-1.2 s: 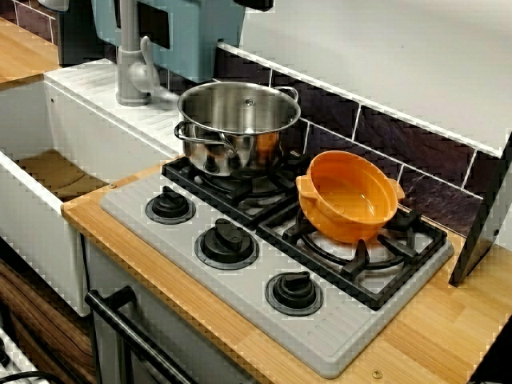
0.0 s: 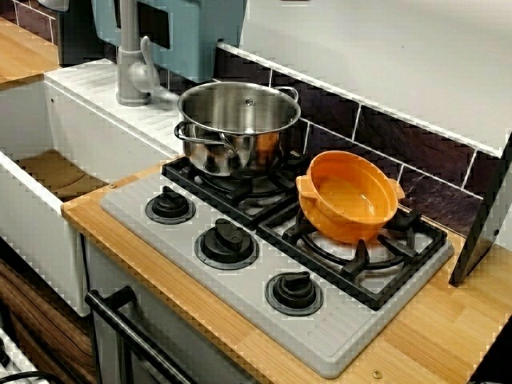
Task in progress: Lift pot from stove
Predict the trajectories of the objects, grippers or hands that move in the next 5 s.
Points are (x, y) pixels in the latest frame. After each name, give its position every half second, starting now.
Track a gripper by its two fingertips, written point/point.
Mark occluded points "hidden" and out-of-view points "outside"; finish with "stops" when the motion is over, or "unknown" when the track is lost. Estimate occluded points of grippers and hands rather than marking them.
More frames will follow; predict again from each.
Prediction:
orange pot: (350, 196) (350, 196) (350, 196) (350, 196) (350, 196) (350, 196) (349, 196) (349, 196) (337, 190) (321, 183) (312, 157)
black robot gripper: outside outside (298, 6)/(328, 39) (339, 65)/(368, 100) (319, 102)/(343, 138) (308, 122)/(334, 160) (298, 137)/(324, 176) (288, 145)/(315, 181) (284, 145)/(305, 170) (282, 143)/(293, 156) (278, 119)/(284, 125)

